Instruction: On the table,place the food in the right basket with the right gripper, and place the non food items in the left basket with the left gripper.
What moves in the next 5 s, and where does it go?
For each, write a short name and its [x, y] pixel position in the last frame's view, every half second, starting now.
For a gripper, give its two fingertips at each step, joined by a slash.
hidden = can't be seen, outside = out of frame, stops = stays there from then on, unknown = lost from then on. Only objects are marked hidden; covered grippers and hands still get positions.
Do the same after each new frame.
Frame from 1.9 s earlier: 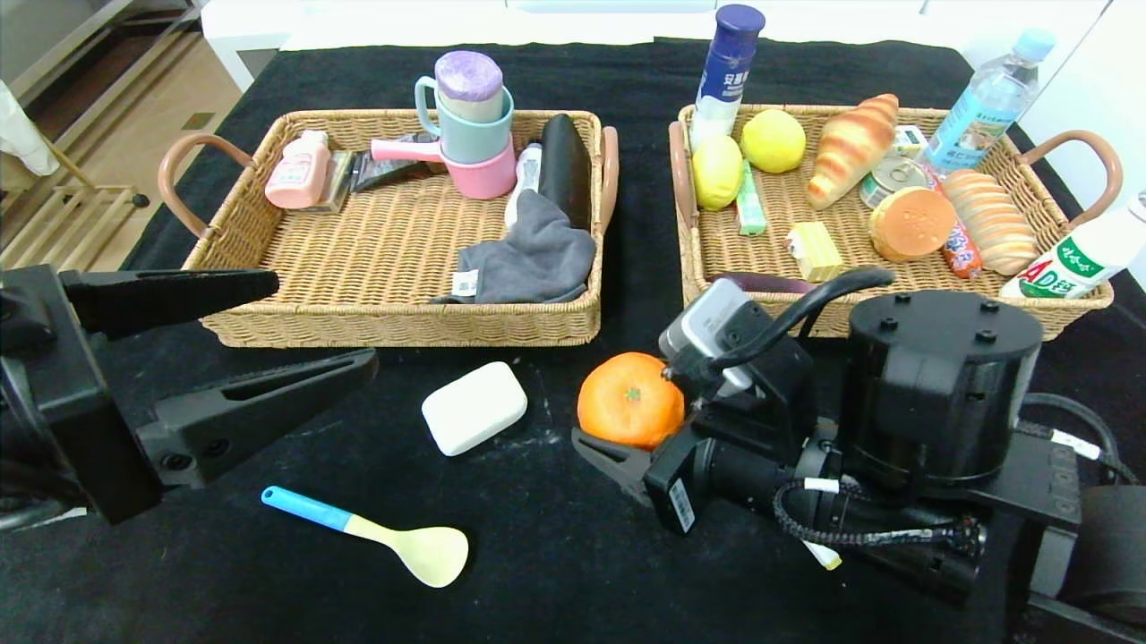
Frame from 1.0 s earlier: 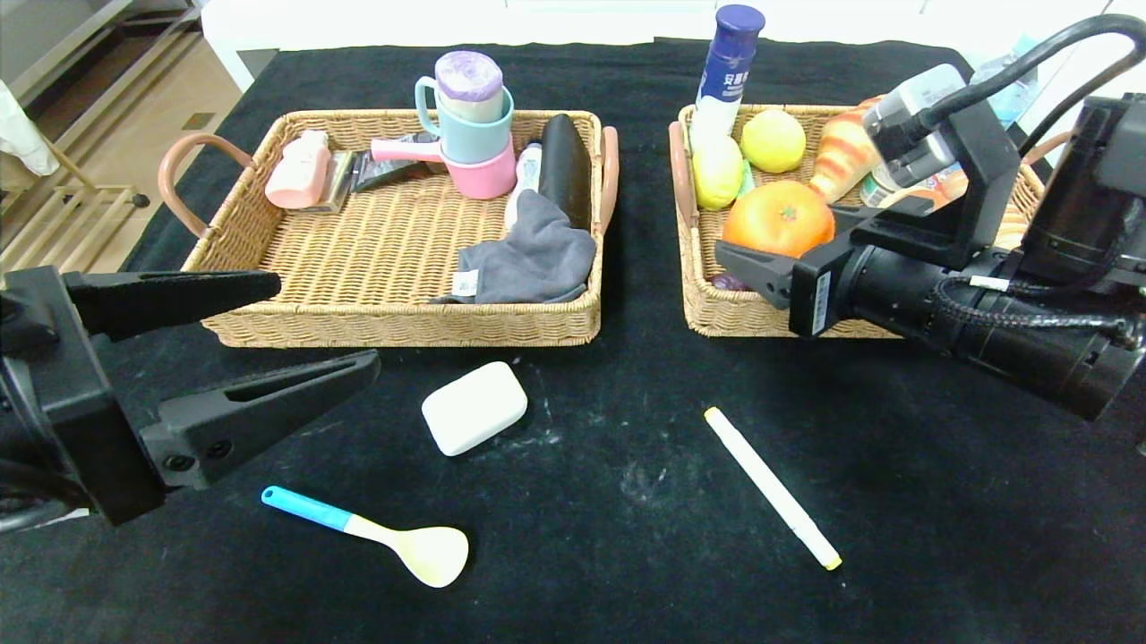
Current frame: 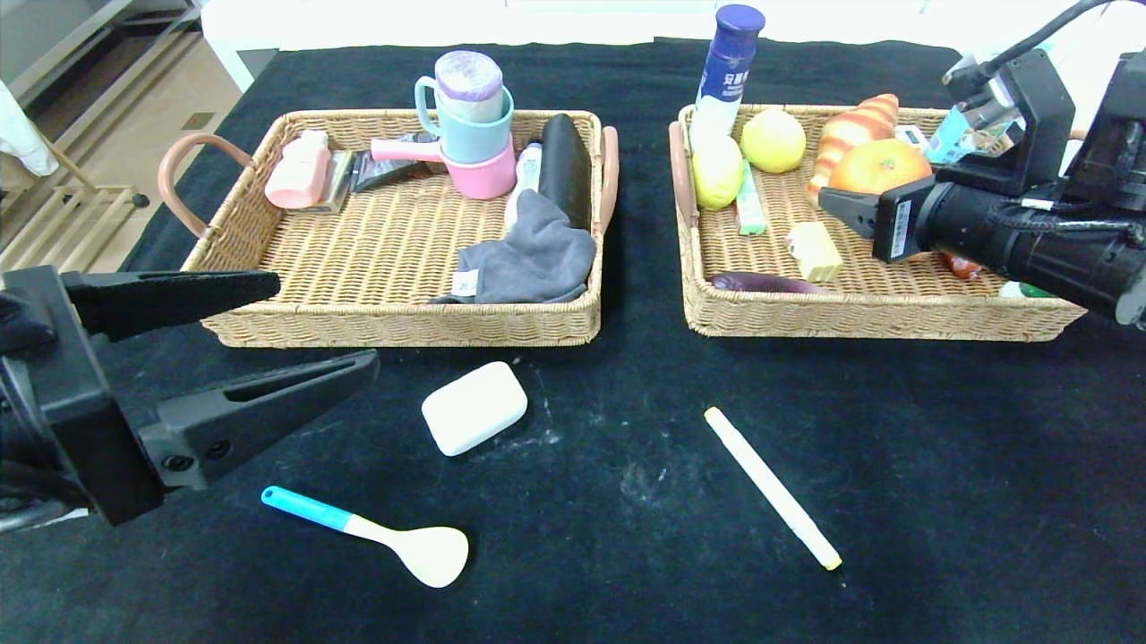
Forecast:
orange: [881, 179] [875, 190] [870, 202] [864, 210] stops
right gripper: [818, 195]/[906, 168] [813, 194]/[900, 168] [807, 194]/[893, 168] [801, 194]/[890, 168] [800, 198]/[895, 169] [803, 212]/[896, 181] [805, 257]/[898, 223] [804, 333]/[895, 292] [768, 413]/[859, 366] [734, 468]/[829, 416] [718, 505]/[813, 448]

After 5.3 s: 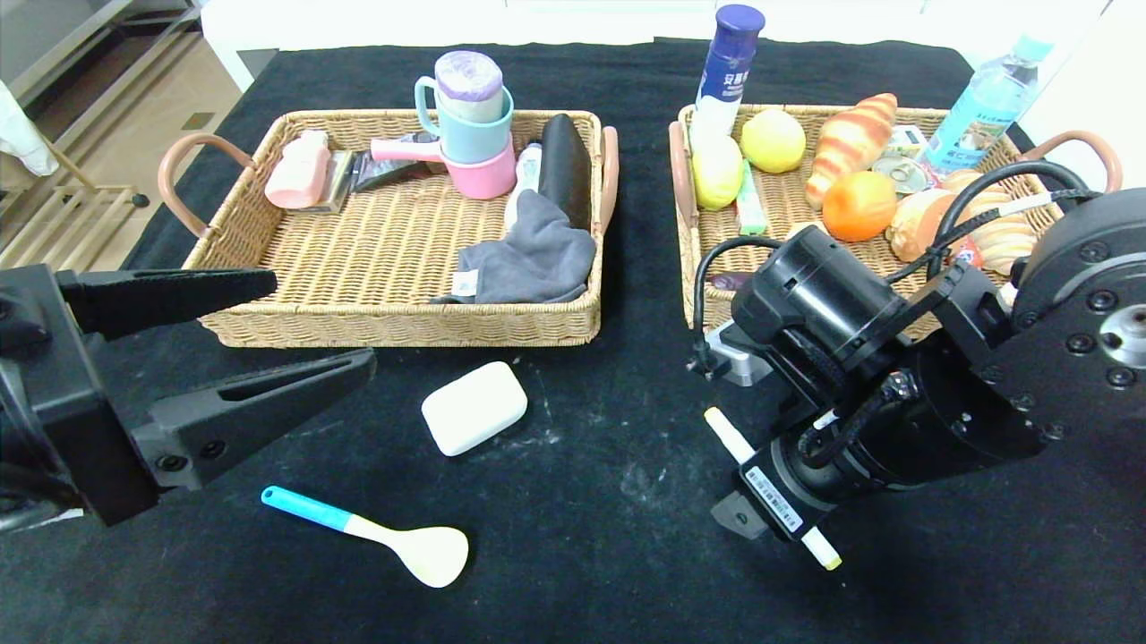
white marker pen: [772, 488] [772, 488] [769, 491] [766, 493] [761, 494] [746, 479] [692, 465] [635, 464] [606, 470] [603, 471] [588, 475]
right gripper: [713, 513]/[808, 456] [708, 520]/[803, 463] [723, 514]/[792, 472] [739, 507]/[781, 482] [752, 499]/[770, 488] [737, 484]/[755, 475] [683, 472]/[703, 464] [626, 468]/[646, 462] [597, 473]/[617, 469] [595, 473]/[614, 469] [572, 470]/[624, 462]

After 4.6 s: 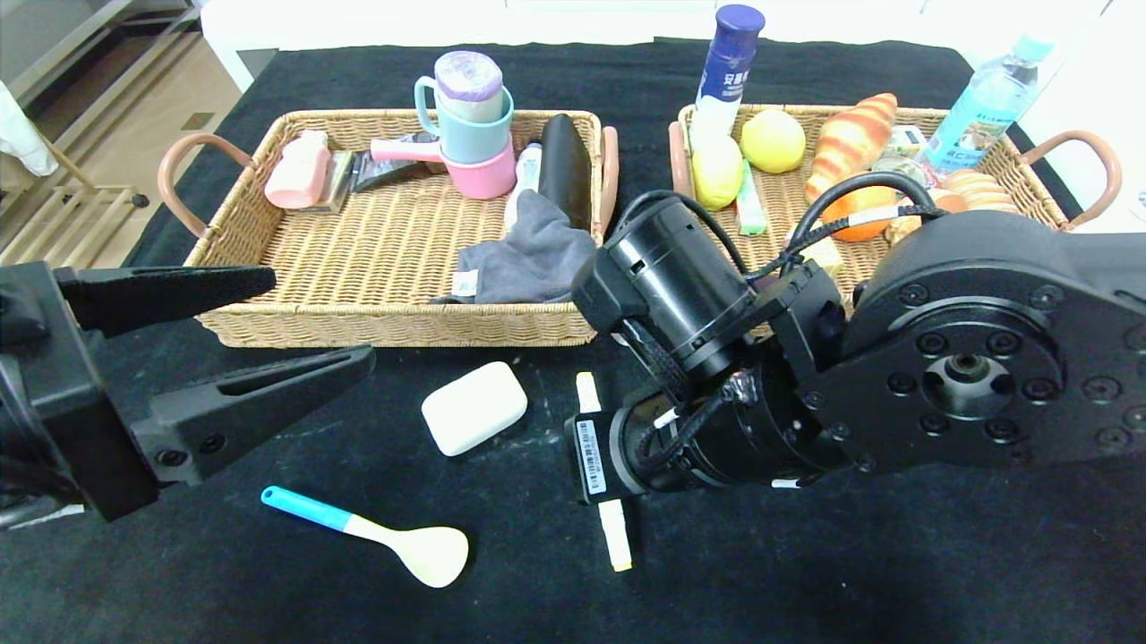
white marker pen: [603, 471] [585, 476] [579, 487] stops
left gripper: [276, 277]/[372, 356] [274, 277]/[372, 356] [274, 277]/[372, 356] [274, 277]/[372, 356] [273, 277]/[372, 356] [272, 278]/[371, 356] [272, 279]/[371, 357] [275, 284]/[374, 359] [282, 288]/[381, 364] [290, 293]/[386, 369] [296, 296]/[393, 370]
right gripper: [595, 472]/[614, 469] [566, 470]/[626, 461] [546, 469]/[649, 454] [539, 471]/[653, 452] [557, 448]/[665, 422] [612, 402]/[709, 365] [702, 348]/[791, 302] [810, 320]/[879, 261] [931, 304]/[974, 245] [1022, 315]/[1041, 252] [1038, 328]/[1054, 269]

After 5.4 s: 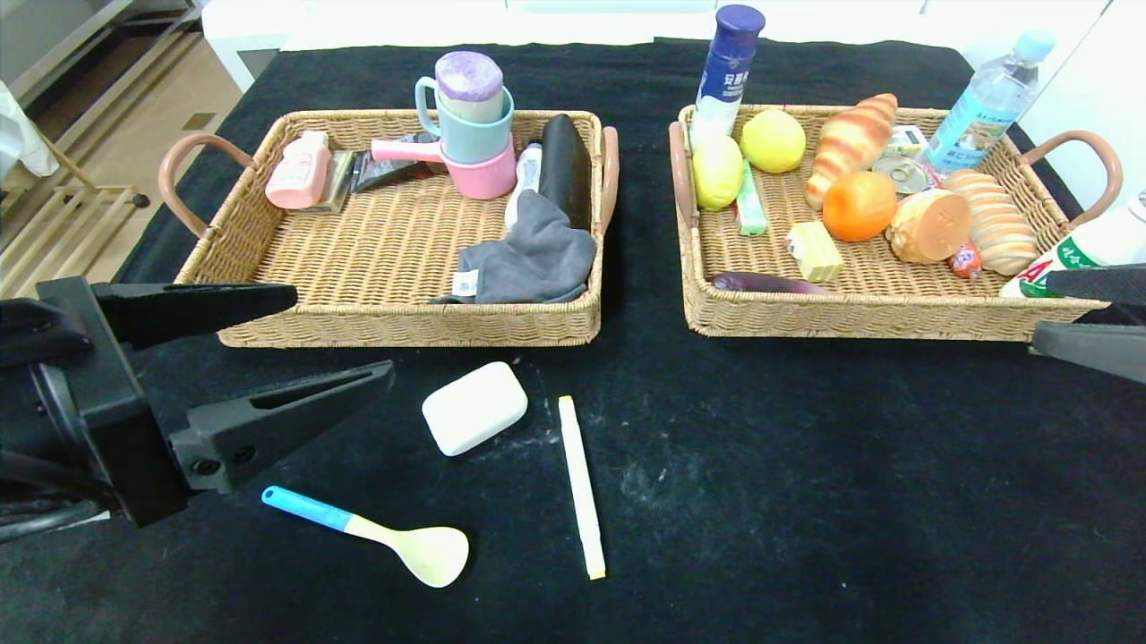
left gripper: [297, 295]/[394, 370] [289, 339]/[382, 420] [277, 391]/[359, 475] [262, 446]/[331, 533] [253, 491]/[307, 582] [259, 509]/[298, 605] [304, 497]/[333, 594] [321, 489]/[348, 584] [331, 490]/[356, 587] [340, 504]/[360, 555] [344, 508]/[356, 539]
right gripper: [1031, 340]/[1046, 281] [1030, 341]/[1044, 282] [1032, 343]/[1046, 283] [1036, 344]/[1049, 284] [1037, 346]/[1050, 285] [1032, 347]/[1044, 286] [1028, 349]/[1040, 290] [1023, 352]/[1039, 293] [1019, 354]/[1033, 295] stops

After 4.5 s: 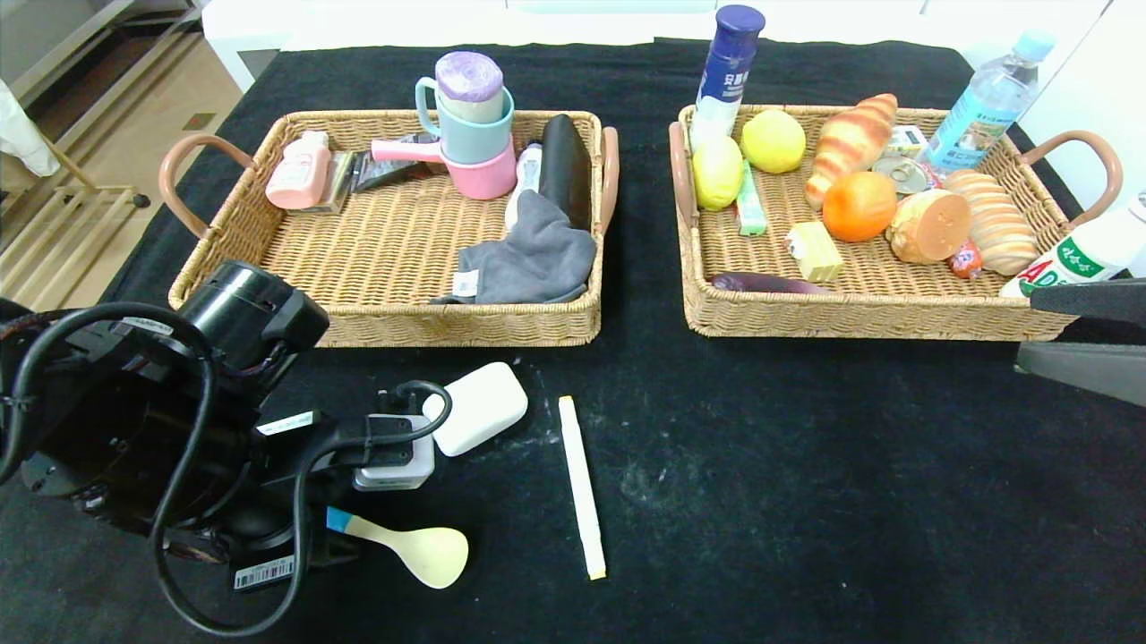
spoon with blue handle: [376, 535] [374, 522] [374, 508] [383, 484] [392, 460] [395, 424] [370, 333] [331, 227] [308, 166] [321, 166] [341, 175]
left gripper: [340, 504]/[360, 553] [344, 508]/[356, 538] [350, 508]/[355, 523] [368, 484]/[376, 499] [386, 460]/[396, 475] [396, 427]/[410, 443] [373, 341]/[387, 356] [337, 241]/[349, 254] [322, 180]/[331, 193] [335, 179]/[344, 190] [343, 173]/[358, 190]

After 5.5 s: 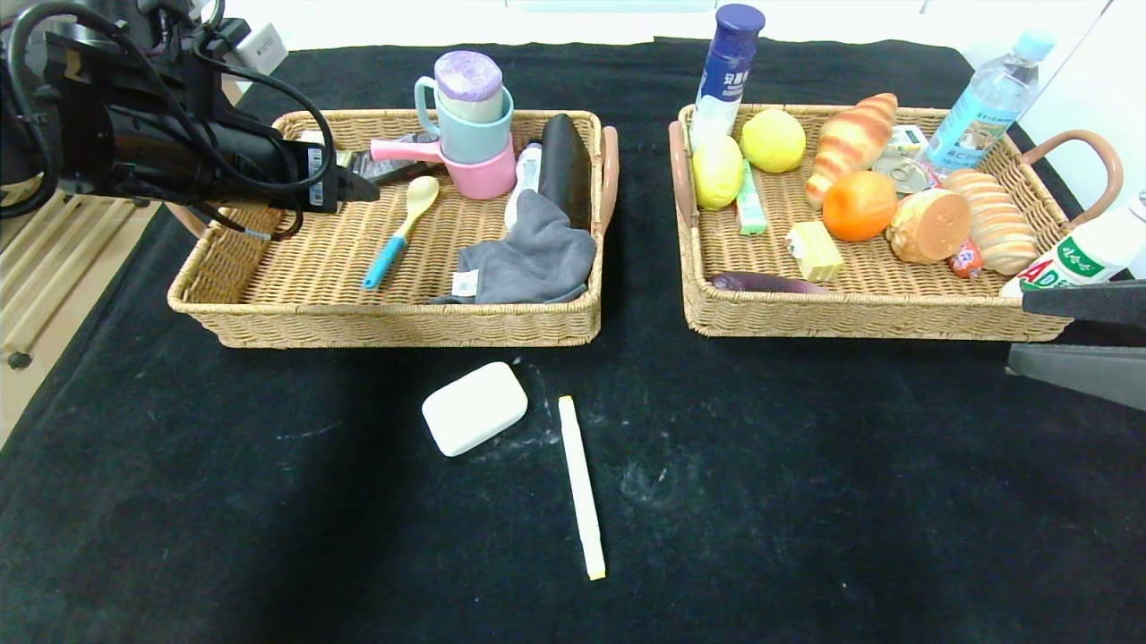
left gripper: [333, 157]/[381, 193] [322, 150]/[389, 195] [326, 152]/[396, 197] [369, 168]/[441, 221] [390, 224]/[473, 283] [408, 280]/[473, 358] [428, 320]/[482, 408] [441, 336]/[492, 423] [453, 352]/[502, 439] [464, 363]/[510, 448] [469, 363]/[516, 447]

